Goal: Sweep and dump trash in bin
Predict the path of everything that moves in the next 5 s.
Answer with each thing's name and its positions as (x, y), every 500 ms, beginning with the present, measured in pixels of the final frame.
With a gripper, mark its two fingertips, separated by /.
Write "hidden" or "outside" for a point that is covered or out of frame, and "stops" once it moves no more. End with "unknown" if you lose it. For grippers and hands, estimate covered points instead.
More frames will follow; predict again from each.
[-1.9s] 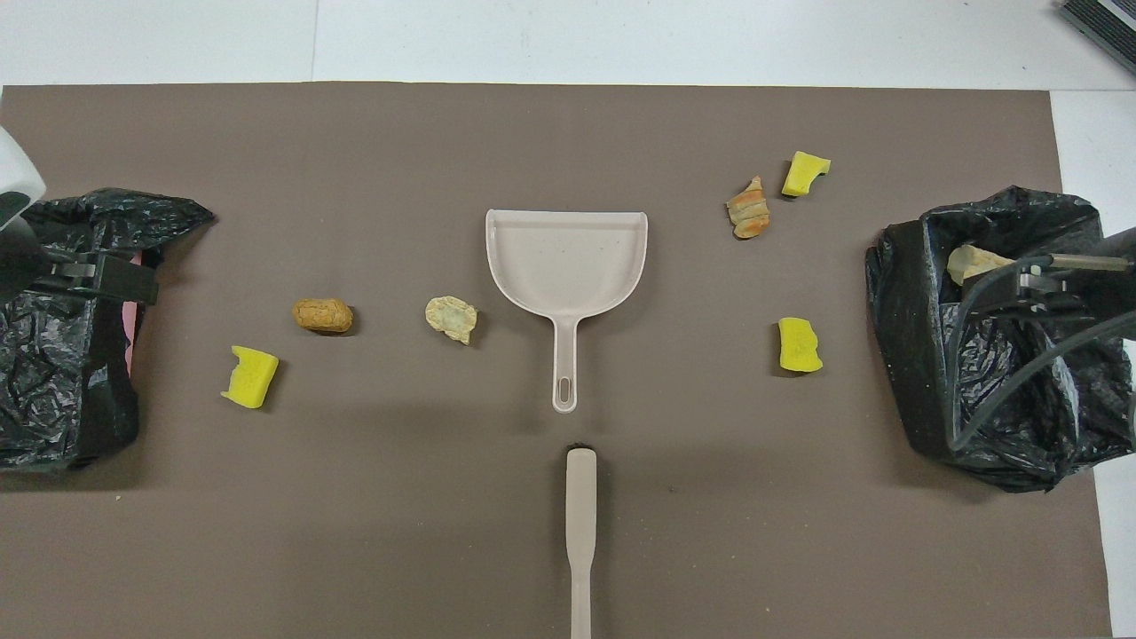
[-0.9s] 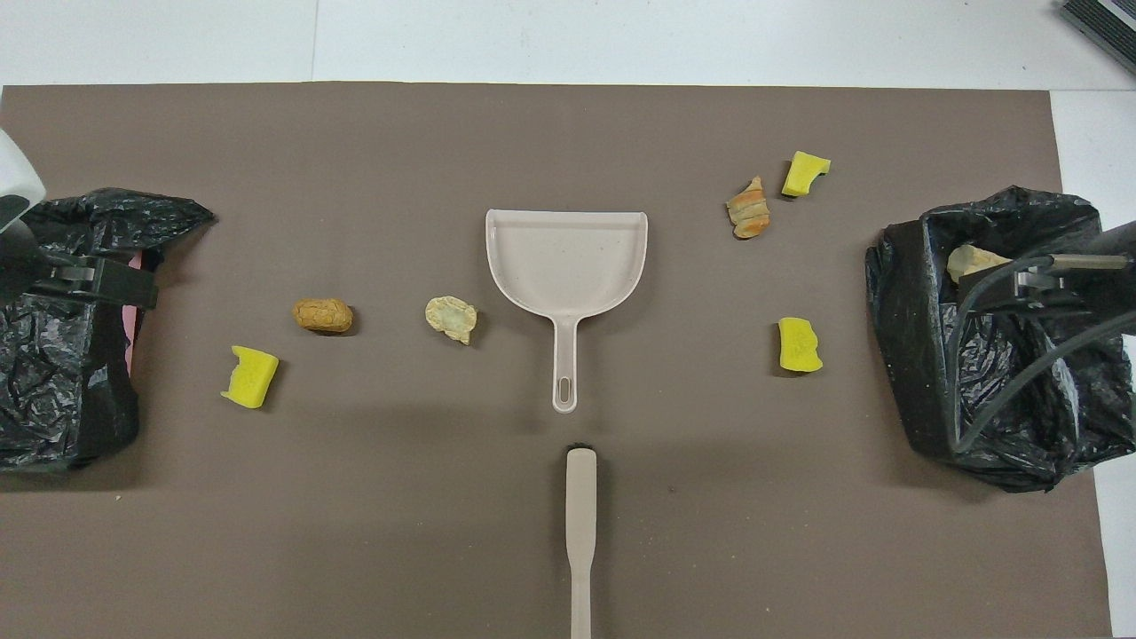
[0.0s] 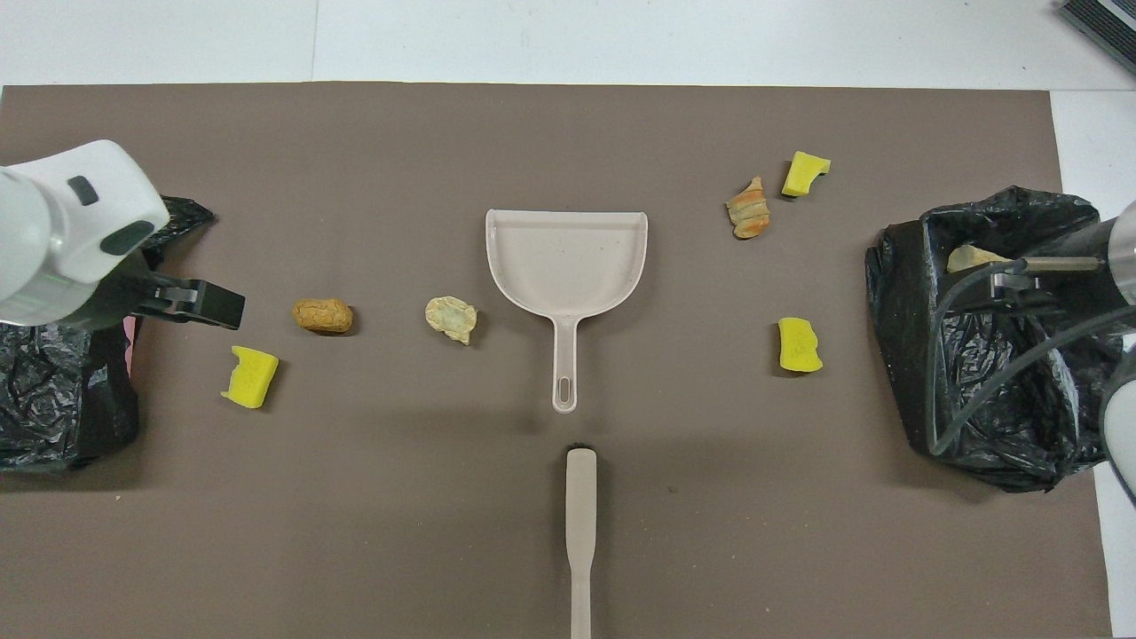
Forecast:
beige dustpan: (566, 279) (566, 279) (566, 279) (566, 279) (566, 279) (566, 279) (569, 273) (584, 223) (596, 222) (601, 245) (602, 269)
beige hand brush: (580, 556) (580, 556) (580, 556) (580, 556) (580, 556) (580, 556) (580, 556) (564, 546) (484, 480) (389, 432) (297, 406)
robot's left gripper: (298, 330)/(206, 319) (422, 429)/(334, 414) (511, 498)/(433, 483) (571, 581)/(499, 566) (603, 614)/(534, 599) (617, 611)/(552, 597) (615, 609)/(554, 596) (567, 586)/(549, 583) (501, 529)/(481, 531) (389, 455)/(368, 461) (277, 432)/(256, 441)
robot's right gripper: (1018, 312)/(917, 309) (857, 301)/(767, 294) (711, 303)/(629, 294) (620, 325)/(551, 317) (587, 360)/(526, 355) (583, 372)/(550, 370) (582, 365)/(560, 364) (648, 306)/(627, 315) (689, 285)/(673, 300) (716, 276)/(708, 297) (711, 260)/(711, 283)

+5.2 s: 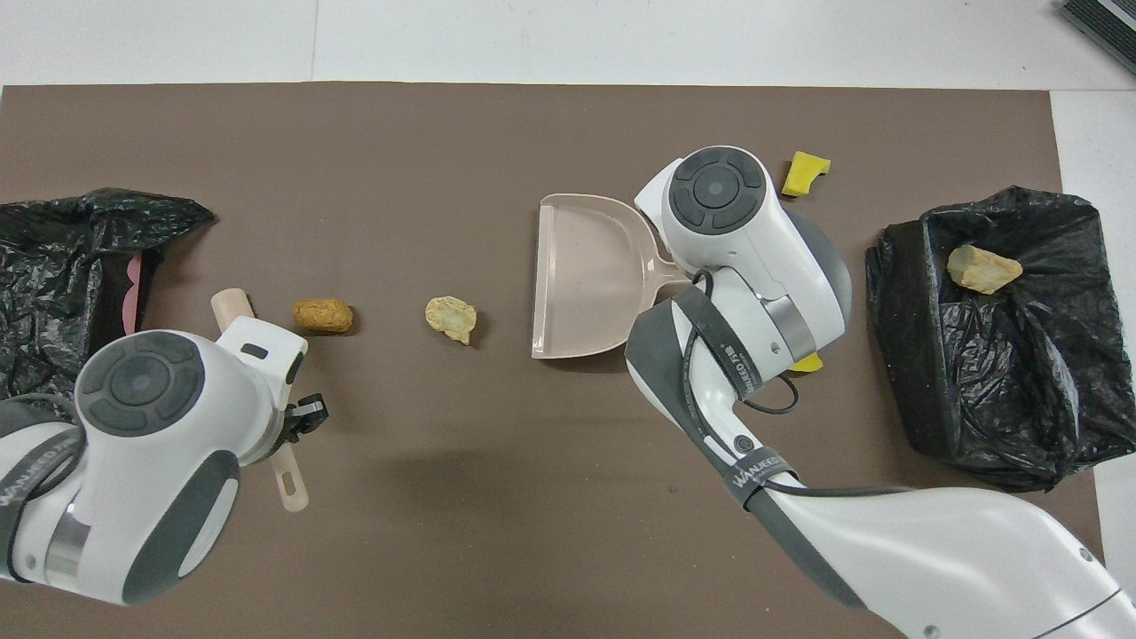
beige dustpan: (602, 277) (569, 300) (566, 297) (566, 296) (568, 293) (569, 291) (571, 287) (583, 274) (630, 235) (739, 235) (895, 262)
beige hand brush: (259, 399) (266, 413) (355, 394) (397, 376) (364, 342) (440, 363) (497, 379) (490, 378) (455, 394) (506, 476) (521, 517)
yellow sponge piece: hidden (282, 353) (374, 335) (423, 316) (424, 302) (477, 313) (549, 324) (586, 313) (633, 277) (747, 282) (905, 313)
brown nugget: (323, 316) (323, 316) (392, 301) (431, 277) (440, 260) (507, 256) (595, 264) (605, 277) (650, 242) (760, 244) (914, 270)
pale bread chunk: (451, 318) (451, 318) (452, 318) (469, 310) (467, 307) (503, 311) (558, 318) (577, 312) (617, 279) (722, 285) (870, 314)
robot's left gripper: (253, 449)/(232, 457) (279, 447)/(259, 453) (401, 415)/(382, 418) (392, 378)/(373, 383) (360, 372)/(341, 375) (459, 398)/(441, 398) (526, 421)/(509, 420) (461, 385)/(443, 387) (473, 428)/(454, 430) (527, 515)/(509, 518) (531, 548)/(512, 550)
robot's right gripper: (699, 261)/(700, 283) (673, 269)/(675, 291) (677, 266)/(679, 288) (678, 264)/(680, 285) (678, 264)/(680, 285) (679, 263)/(681, 285) (681, 261)/(683, 283) (690, 256)/(691, 278) (749, 222)/(748, 245) (878, 230)/(878, 254) (1045, 254)/(1045, 281)

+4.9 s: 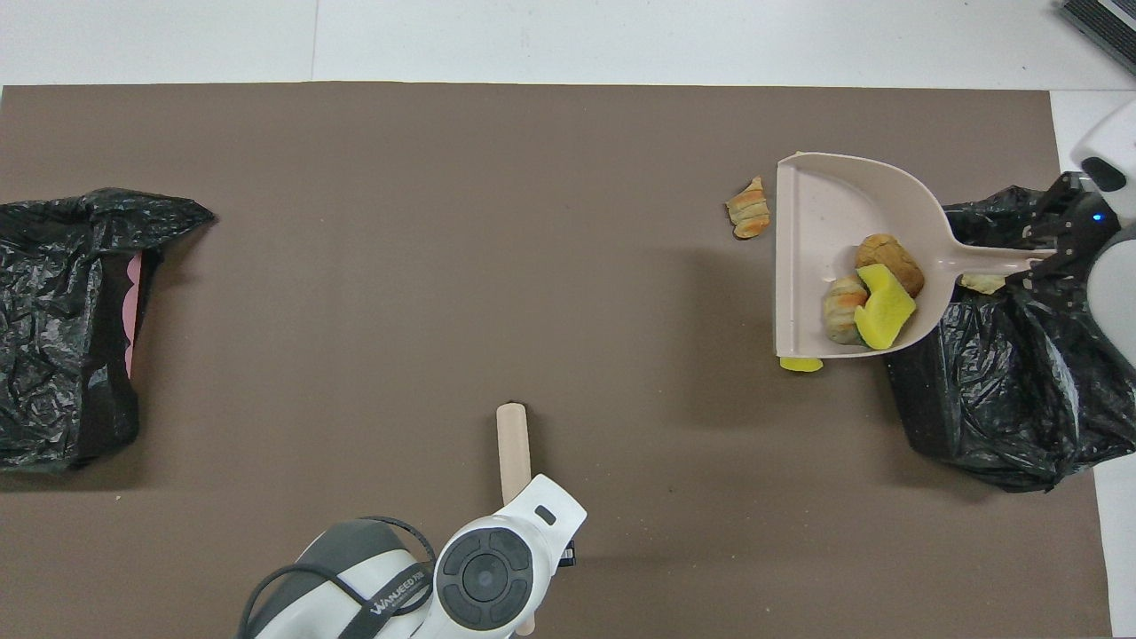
beige dustpan: (872, 256) (1023, 300) (1115, 348) (1111, 358) (1132, 348) (1134, 336) (1111, 306) (914, 222) (785, 175) (649, 135) (580, 183)
yellow sponge piece: (882, 307) (1027, 345) (1106, 389) (1056, 400) (973, 415) (973, 415) (973, 415) hidden (973, 415) stops
brown nugget: (891, 264) (1038, 302) (1118, 343) (1061, 346) (974, 359) (974, 359) (974, 359) (974, 359) hidden (974, 359) (974, 359)
pale bread chunk: (848, 309) (990, 345) (1069, 382) (1026, 393) (999, 412) (999, 412) (999, 412) hidden (999, 412) stops
robot's left gripper: (531, 549)/(513, 551) (536, 519)/(472, 530) (468, 422)/(402, 434) (372, 346)/(306, 349) (272, 300)/(199, 300) (224, 289)/(142, 287) (212, 288)/(126, 287) (191, 297)/(102, 290) stops
robot's right gripper: (1021, 252)/(1022, 278) outside outside outside outside outside outside (999, 234)/(984, 262) (795, 221)/(772, 238) (632, 257)/(609, 262) (553, 304)/(530, 304)

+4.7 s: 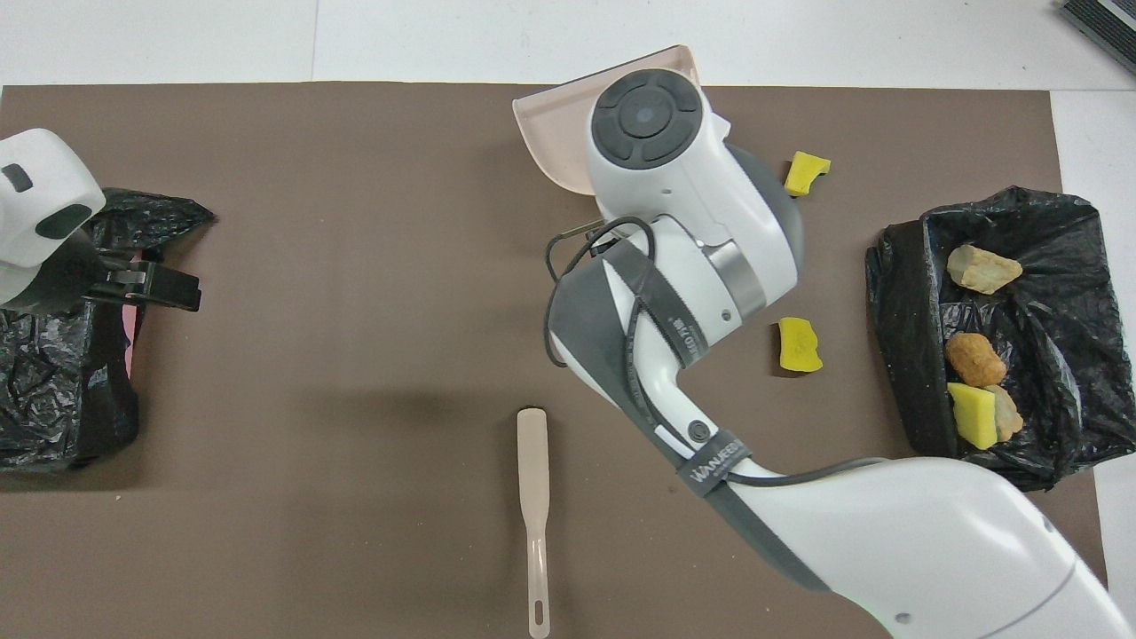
beige dustpan: (621, 138) (554, 211) (536, 229) (534, 231) (534, 231) (534, 231) (534, 231) (534, 231) (533, 230) (502, 207) (460, 179)
beige hand brush: (534, 518) (534, 518) (534, 518) (534, 518) (534, 518) (534, 518) (534, 518) (534, 518) (535, 516) (593, 511) (679, 503)
robot's left gripper: (191, 297)/(101, 290) (192, 299)/(102, 291) (194, 299)/(104, 290) (235, 285)/(150, 273) (345, 269)/(270, 257) (458, 269)/(388, 262) (530, 287)/(461, 283) (560, 308)/(495, 302) (545, 307)/(512, 306) (514, 290)/(492, 290) (419, 263)/(397, 256)
robot's right gripper: (588, 281)/(565, 284) (549, 310)/(527, 309) (544, 316)/(522, 316) (540, 312)/(500, 310) (567, 380)/(512, 378) (583, 501)/(520, 500) (576, 565)/(507, 571) (572, 587)/(509, 593) (549, 587)/(530, 588) (588, 588)/(568, 586) (713, 568)/(692, 562)

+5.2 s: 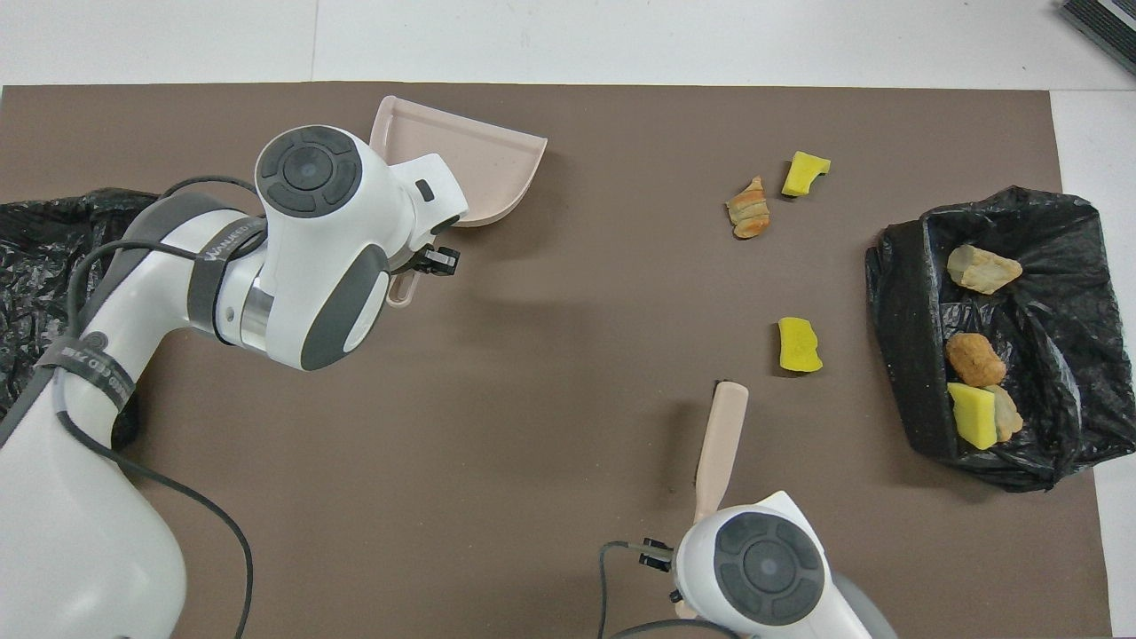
beige dustpan: (447, 174) (447, 193) (459, 278) (492, 319) (519, 340) (524, 338) (525, 330) (525, 327) (525, 319) (525, 317) (521, 311)
beige hand brush: (708, 499) (821, 460) (835, 430) (784, 411) (680, 432) (603, 407) (635, 369) (703, 300) (790, 250) (855, 210) (818, 224)
yellow sponge piece: (799, 344) (799, 344) (799, 344) (752, 331) (632, 359) (557, 367) (550, 359) (550, 354) (550, 344) (550, 341) (547, 333)
small yellow sponge piece: (804, 172) (804, 172) (804, 172) (804, 172) (804, 172) (804, 172) (804, 172) (804, 172) hidden (804, 172) (771, 190)
robot's left gripper: (396, 266)/(375, 256) (358, 274)/(346, 255) (351, 312)/(349, 290) (404, 359)/(401, 337) (422, 370)/(418, 348) stops
robot's right gripper: (785, 542)/(764, 535) (875, 510)/(853, 506) (843, 484)/(823, 482) (754, 468)/(735, 467) (671, 505)/(652, 507) (629, 494)/(610, 498) (668, 433)/(649, 437) (765, 336)/(746, 338) (866, 282)/(846, 286) (906, 263)/(886, 268) (836, 281)/(818, 286)

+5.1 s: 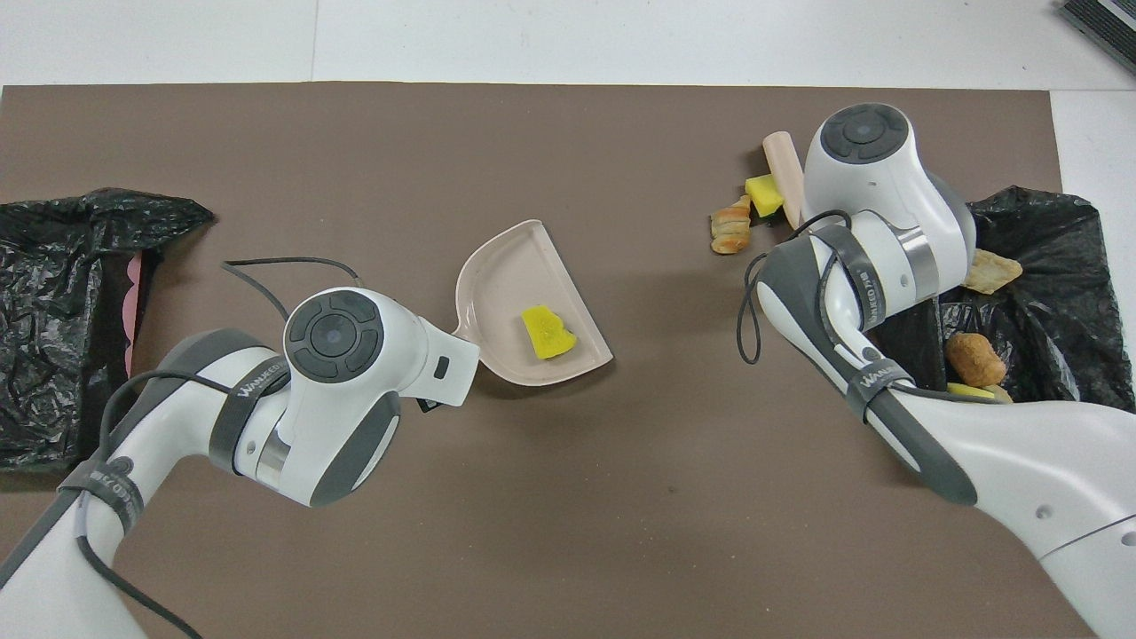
beige dustpan: (520, 311) (522, 315) (527, 325) (529, 326) (481, 279) (455, 261) (497, 311) (516, 329) (520, 333) (516, 334) (506, 328)
beige hand brush: (808, 229) (731, 254) (630, 318) (604, 329) (621, 321) (610, 363) (641, 303) (635, 296) (590, 334) (592, 331) (598, 321)
yellow sponge piece: (547, 332) (548, 336) (529, 355) (507, 342) (458, 296) (433, 275) (474, 317) (492, 335) (498, 343) (496, 344) (486, 340)
small yellow sponge piece: (765, 193) (686, 222) (566, 300) (543, 308) (552, 254) (536, 241) (572, 276) (588, 285) (545, 321) (541, 322) (533, 317)
orange striped croissant piece: (731, 225) (684, 259) (577, 339) (554, 356) (506, 307) (479, 289) (516, 339) (533, 358) (537, 369) (535, 372) (524, 370)
robot's left gripper: (427, 366)/(417, 346) (432, 377)/(422, 358) (436, 386)/(426, 366) (433, 378)/(423, 359) (374, 327)/(364, 307) (360, 326)/(351, 306) (393, 344)/(389, 323) (417, 359)/(414, 337) (420, 365)/(416, 343) (411, 361)/(407, 339) (375, 332)/(370, 311)
robot's right gripper: (816, 286)/(799, 291) (713, 337)/(697, 344) (641, 391)/(625, 398) (629, 377)/(611, 382) (635, 425)/(614, 427) (661, 412)/(641, 416) (688, 355)/(671, 364) (653, 359)/(638, 368) (620, 402)/(603, 410) (631, 390)/(613, 397) (626, 426)/(605, 431)

